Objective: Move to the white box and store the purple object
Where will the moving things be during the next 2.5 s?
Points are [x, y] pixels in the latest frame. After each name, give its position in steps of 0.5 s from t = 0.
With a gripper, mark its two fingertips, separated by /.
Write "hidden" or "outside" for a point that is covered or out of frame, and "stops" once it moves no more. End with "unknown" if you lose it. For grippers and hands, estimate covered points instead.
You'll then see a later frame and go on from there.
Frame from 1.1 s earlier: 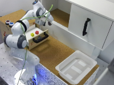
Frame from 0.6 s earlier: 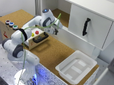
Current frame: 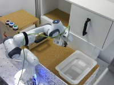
purple block: [66, 44] [69, 47] [73, 53] [75, 58] [75, 61] [76, 62]
gripper: [67, 41]/[65, 41] [70, 45]/[68, 44] [75, 52]/[72, 52] [77, 57]/[74, 56] [77, 60]/[75, 59] [78, 62]/[76, 61]

